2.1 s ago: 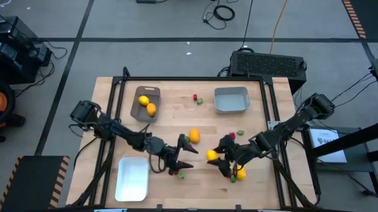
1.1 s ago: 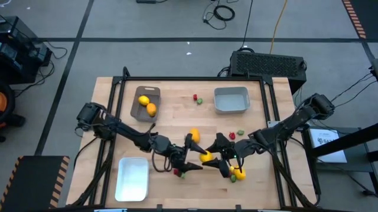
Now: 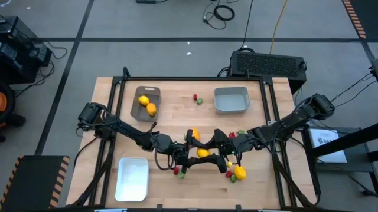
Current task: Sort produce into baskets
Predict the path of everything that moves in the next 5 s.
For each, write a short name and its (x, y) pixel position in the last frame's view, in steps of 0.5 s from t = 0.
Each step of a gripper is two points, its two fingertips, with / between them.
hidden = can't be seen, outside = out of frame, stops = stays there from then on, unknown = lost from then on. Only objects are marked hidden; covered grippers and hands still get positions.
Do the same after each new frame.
yellow lemon: (203, 154) (203, 154) (188, 143) (160, 122) (143, 110) (142, 110) stops
robot's left gripper: (209, 150)/(206, 162) (208, 150)/(206, 161) (194, 138)/(192, 148) (160, 100)/(161, 110) (144, 90)/(148, 98) (142, 99)/(145, 107) (138, 99)/(143, 110) (153, 96)/(159, 106) (177, 122)/(178, 135) (185, 131)/(185, 145) (187, 134)/(187, 148)
robot's right gripper: (199, 158)/(199, 148) (199, 158)/(199, 147) (198, 156)/(198, 143) (199, 154)/(200, 141) (199, 150)/(201, 137) (199, 150)/(201, 137) (199, 150)/(202, 137) (201, 158)/(202, 146) (207, 170)/(207, 158) (211, 177)/(211, 163) (222, 179)/(229, 168)

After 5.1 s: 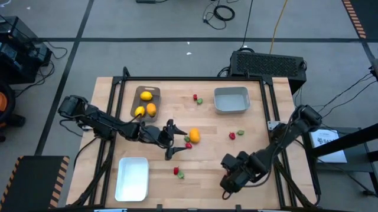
yellow lemon: hidden (240, 173) (240, 173) (240, 173) (240, 173) hidden hidden hidden hidden hidden (155, 97)
robot's left gripper: (188, 134)/(187, 148) (188, 134)/(188, 148) (188, 134)/(188, 148) (188, 134)/(188, 148) (188, 134)/(187, 148) (188, 134)/(187, 148) (188, 134)/(187, 148) (183, 124)/(184, 138) (177, 116)/(178, 130) (159, 89)/(165, 101) (148, 78)/(156, 87)
robot's right gripper: (224, 180)/(232, 168) (236, 177)/(246, 169) (236, 173)/(247, 166) (238, 173)/(249, 167) (240, 174)/(252, 169) (244, 172)/(251, 168) (244, 172)/(250, 168) (231, 157)/(237, 152) (197, 141)/(201, 134) (169, 113)/(173, 107) (151, 99)/(155, 94)

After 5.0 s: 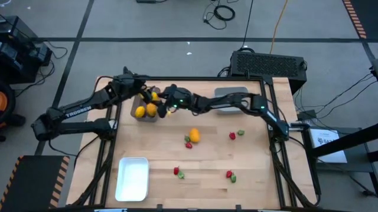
robot's left gripper: (148, 78)/(156, 87) (139, 77)/(149, 86) (136, 79)/(146, 87) (138, 81)/(147, 89) (149, 91)/(156, 100) (179, 116)/(180, 128) (197, 127)/(199, 139) (192, 127)/(195, 139) (191, 124)/(197, 134) stops
robot's right gripper: (151, 99)/(155, 94) (148, 93)/(153, 89) (151, 96)/(157, 91) (151, 97)/(157, 91) (194, 117)/(199, 107) (212, 155)/(219, 145) (225, 165)/(234, 157) (225, 167)/(234, 159) (224, 167)/(233, 160) (225, 164)/(234, 156) (220, 152)/(230, 144)

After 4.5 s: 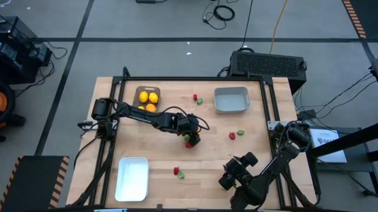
orange mango: (195, 134) hidden hidden hidden hidden hidden hidden hidden hidden (182, 138) (184, 145)
robot's left gripper: (192, 125)/(199, 135) (193, 122)/(197, 133) (167, 93)/(174, 104) (163, 97)/(170, 108) (169, 99)/(175, 110) (168, 101)/(174, 112) (169, 102)/(175, 113) (169, 102)/(175, 113) (168, 103)/(174, 114) (170, 108)/(174, 119) (178, 128)/(175, 141)
robot's right gripper: (225, 164)/(234, 156) (220, 152)/(230, 144) (201, 133)/(211, 126) (189, 126)/(199, 122) (189, 135)/(198, 130) (191, 138)/(200, 133) (192, 140)/(200, 135) (192, 140)/(199, 135) (189, 135)/(196, 129) (179, 138)/(185, 131) (175, 150)/(179, 142)

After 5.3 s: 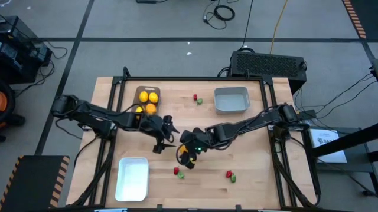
orange mango: (184, 150) (187, 153) (187, 153) (183, 155) (179, 152) (177, 151) (176, 151) (171, 148) (155, 121) (146, 106) (146, 104)
robot's left gripper: (179, 133)/(175, 146) (185, 135)/(180, 149) (174, 135)/(170, 149) (178, 144)/(174, 158) (178, 147)/(174, 161) (183, 146)/(180, 160) (183, 149)/(180, 159) (181, 149)/(177, 159) (155, 108)/(157, 117) (142, 92)/(147, 100) (142, 94)/(148, 104)
robot's right gripper: (181, 157)/(184, 148) (186, 161)/(189, 153) (183, 161)/(184, 152) (177, 164)/(178, 155) (172, 160)/(173, 151) (170, 157)/(171, 148) (169, 156)/(170, 148) (171, 152)/(173, 142) (184, 160)/(188, 148) (189, 175)/(193, 162) (189, 175)/(193, 162)

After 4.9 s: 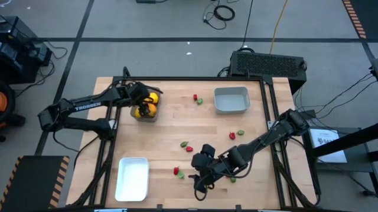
small red pepper: (189, 149) (189, 149) (189, 149) (189, 149) (189, 149) (189, 149) (189, 149) (189, 149) (189, 149) (184, 151) (180, 153)
small green pepper: (184, 144) (184, 144) (184, 144) (184, 144) (184, 144) (184, 144) (184, 144) (184, 144) (185, 146) (180, 148) (176, 150)
robot's left gripper: (142, 94)/(148, 104) (148, 97)/(153, 107) (167, 109)/(169, 121) (183, 131)/(182, 145) (189, 145)/(187, 158) (185, 137)/(185, 149) (184, 139)/(185, 151) (184, 139)/(185, 151) (184, 142)/(184, 150) (180, 145)/(180, 149) (176, 148)/(176, 152)
robot's right gripper: (189, 176)/(193, 162) (190, 177)/(193, 163) (203, 174)/(206, 161) (221, 181)/(226, 169) (219, 181)/(224, 169) (215, 175)/(220, 164) (212, 175)/(218, 164) (207, 178)/(212, 167) stops

